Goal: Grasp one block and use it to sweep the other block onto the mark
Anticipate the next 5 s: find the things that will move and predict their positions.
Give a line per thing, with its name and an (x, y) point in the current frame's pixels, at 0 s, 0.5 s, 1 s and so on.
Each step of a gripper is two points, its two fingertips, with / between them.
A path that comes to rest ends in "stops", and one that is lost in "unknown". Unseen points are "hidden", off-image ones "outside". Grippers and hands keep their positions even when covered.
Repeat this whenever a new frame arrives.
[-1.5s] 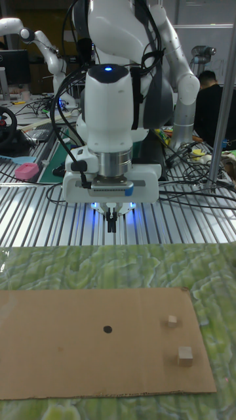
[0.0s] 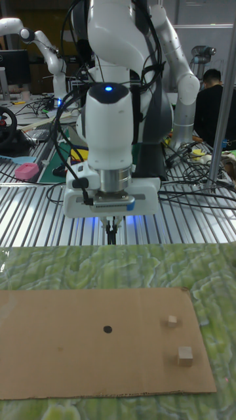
robot gripper: (110, 244)/(114, 244) (108, 250)/(113, 250) (107, 255)/(111, 255) (108, 261)/(112, 261) (109, 266)/(113, 267) (111, 275)/(115, 276) (114, 288)/(118, 288) (118, 300)/(123, 301) (128, 312)/(133, 312) (138, 324)/(143, 324) (150, 330)/(155, 330)

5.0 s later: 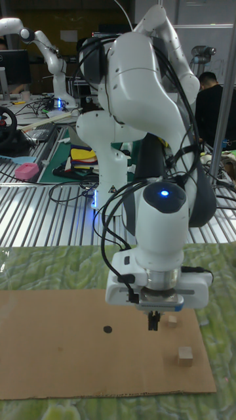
robot gripper: (150, 330)/(155, 330) (151, 331)/(161, 332) (151, 333)/(166, 334) (152, 334)/(172, 336) (152, 336)/(177, 337) (153, 337)/(182, 339) (153, 339)/(188, 341) (154, 340)/(193, 343) (157, 345)/(200, 347) (162, 351)/(205, 352) (162, 353)/(205, 354)

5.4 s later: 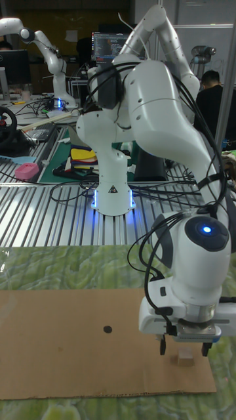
large wooden block: (185, 356) (185, 356) (185, 356) (185, 356) (185, 356) (185, 356) (185, 356) (185, 354) (187, 345) (189, 336) (190, 328)
robot gripper: (163, 355)/(205, 356) (163, 356)/(205, 357) (163, 358)/(205, 359) (163, 359)/(206, 360) (164, 359)/(206, 360) (164, 358)/(206, 359) (172, 359)/(199, 359) (177, 357)/(194, 358) (179, 347)/(196, 348) (181, 338)/(197, 339) (182, 329)/(198, 330)

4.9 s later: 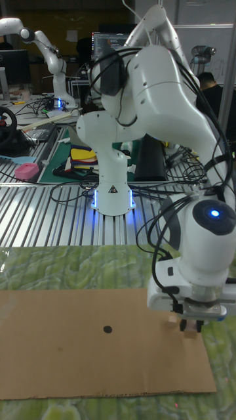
large wooden block: (191, 329) (188, 322) (186, 316) (184, 315) (182, 317) (178, 319) (165, 320) (155, 321) (146, 322) (139, 323) (138, 323)
small wooden block: (172, 321) (172, 321) (172, 321) (171, 321) (170, 321) (166, 322) (153, 322) (143, 323) (133, 324) (125, 325) (124, 325)
robot gripper: (182, 331)/(199, 332) (180, 325)/(196, 325) (178, 318)/(194, 319) (176, 317)/(192, 317) (174, 319)/(190, 319) (170, 321)/(186, 321) (157, 321)/(173, 321) (147, 324)/(163, 323) (138, 325)/(154, 323) (131, 326)/(147, 323) (131, 326)/(146, 323)

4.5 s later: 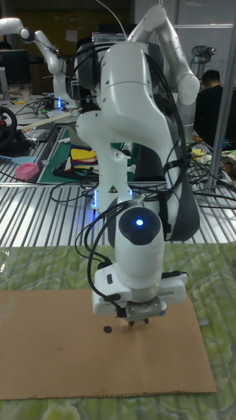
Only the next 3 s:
large wooden block: (139, 323) (138, 323) (138, 323) (137, 323) (135, 324) (133, 324) (132, 324)
small wooden block: (125, 325) (124, 325) (124, 326) (124, 326) (122, 326) (120, 327) (119, 327)
robot gripper: (131, 326)/(147, 323) (131, 326)/(146, 323) (130, 325)/(146, 322) (129, 325)/(145, 322) (128, 325)/(143, 322) (126, 326)/(141, 322) (125, 326)/(140, 323)

